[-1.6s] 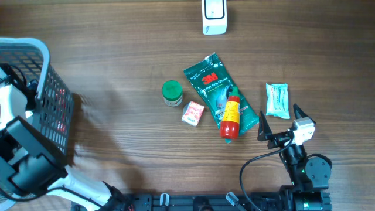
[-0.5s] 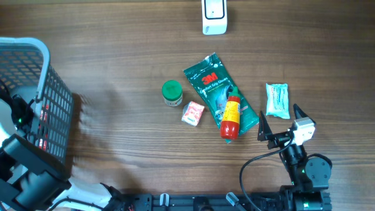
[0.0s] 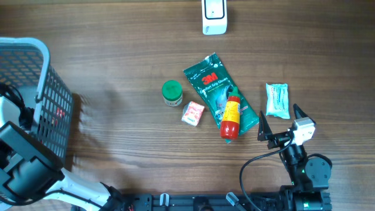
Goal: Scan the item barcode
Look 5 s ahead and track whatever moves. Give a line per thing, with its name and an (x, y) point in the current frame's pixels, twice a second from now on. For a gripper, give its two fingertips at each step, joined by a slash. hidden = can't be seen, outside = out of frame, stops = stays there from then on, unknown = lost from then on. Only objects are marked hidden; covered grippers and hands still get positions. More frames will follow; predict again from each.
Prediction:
red coffee stick sachet: (57, 116) (84, 108) (110, 100) (157, 109) (206, 124) stops
robot's left gripper: (48, 134)/(48, 133) (13, 116)/(13, 115) (64, 80)/(64, 80) (180, 107)/(180, 107) (206, 120)/(207, 120) (180, 113)/(210, 117) (87, 116)/(120, 100) (63, 149)/(89, 122) (60, 168)/(88, 141) stops

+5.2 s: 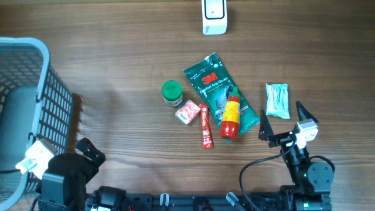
red sauce bottle with green cap: (231, 114) (231, 114) (231, 114) (231, 114) (229, 114) (218, 99) (208, 90) (201, 107) (195, 124) (197, 36) (204, 9)
robot's right gripper: (262, 110)/(295, 102) (255, 111)/(282, 100) (241, 106)/(260, 106) (230, 115)/(252, 122) (220, 122)/(236, 128) (219, 110)/(235, 109) (210, 108)/(222, 88) (204, 135)/(202, 111) (193, 131)/(192, 108) (190, 53)/(199, 48) (197, 18)/(200, 21)

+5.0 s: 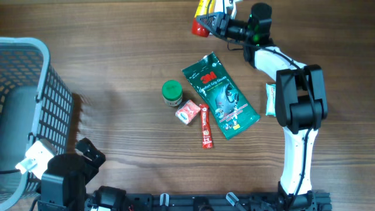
red sauce bottle with green cap: (204, 9) (239, 7) (373, 81) hidden hidden hidden hidden hidden hidden hidden hidden
light teal wipes packet: (278, 101) (278, 101) (278, 101) (278, 101) (278, 101) (278, 101) (256, 97) (235, 94) (214, 90) (233, 53) hidden
robot's right gripper: (197, 18)/(200, 21) (232, 17)/(238, 23) outside outside (258, 82)/(282, 86) (268, 97)/(286, 99) (255, 100)/(257, 100) (213, 90)/(213, 91) (213, 89)/(213, 91) (235, 50)/(236, 51) (218, 12)/(220, 12)

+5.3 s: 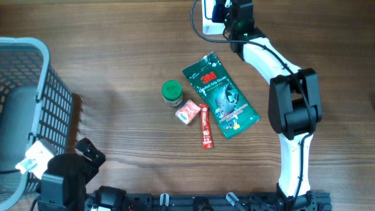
red coffee stick sachet: (206, 126) (206, 126) (206, 126) (206, 126) (206, 126) (206, 126) (211, 129) (212, 130) (212, 131) stops
small pink packet: (188, 112) (188, 112) (188, 112) (188, 112) (188, 112) (188, 112) (193, 119) (194, 120) (194, 122) (195, 125) (195, 126)
small jar with green lid: (172, 93) (172, 93) (172, 93) (172, 93) (172, 93) (172, 93) (188, 99) (191, 100) (200, 98) (212, 95) (221, 98)
robot's right gripper: outside (323, 15)/(325, 16) outside (315, 21)/(336, 39) (166, 70)/(194, 73) (160, 84)/(185, 86) (175, 102)/(194, 100) (177, 93)/(201, 94) (180, 103)/(199, 106) (196, 98)/(215, 101) (207, 96)/(226, 101)

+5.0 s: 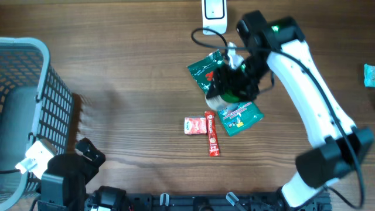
small jar with green lid: (222, 98) (228, 131) (226, 83) (222, 26) (196, 51) (187, 55) (182, 57) (180, 58) hidden hidden (358, 91)
robot's right gripper: (209, 99)/(228, 104) (213, 140)/(231, 147) (217, 73)/(233, 78) (214, 9)/(230, 9) (209, 5)/(229, 4) (171, 54)/(192, 41) (167, 62)/(186, 44) (174, 65)/(190, 50) (208, 50)/(230, 39) (336, 55)/(363, 62) (359, 85)/outside

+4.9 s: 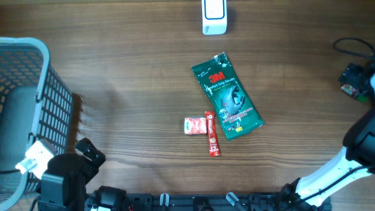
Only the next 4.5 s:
small jar with green lid: (355, 90) (364, 94) stops
green 3M gloves package: (227, 96) (227, 96) (227, 96) (227, 96) (204, 100) (186, 101) (195, 109) (194, 104) (206, 91) (218, 84)
robot's right gripper: (351, 81)/outside (345, 38)/(369, 60) (208, 86)/(235, 82) (212, 98)/(227, 92) (199, 96)/(200, 96) (185, 93)/(185, 93) (190, 87)/(190, 87) (190, 85)/(190, 85) (202, 77)/(202, 77) (226, 69)/(226, 70)

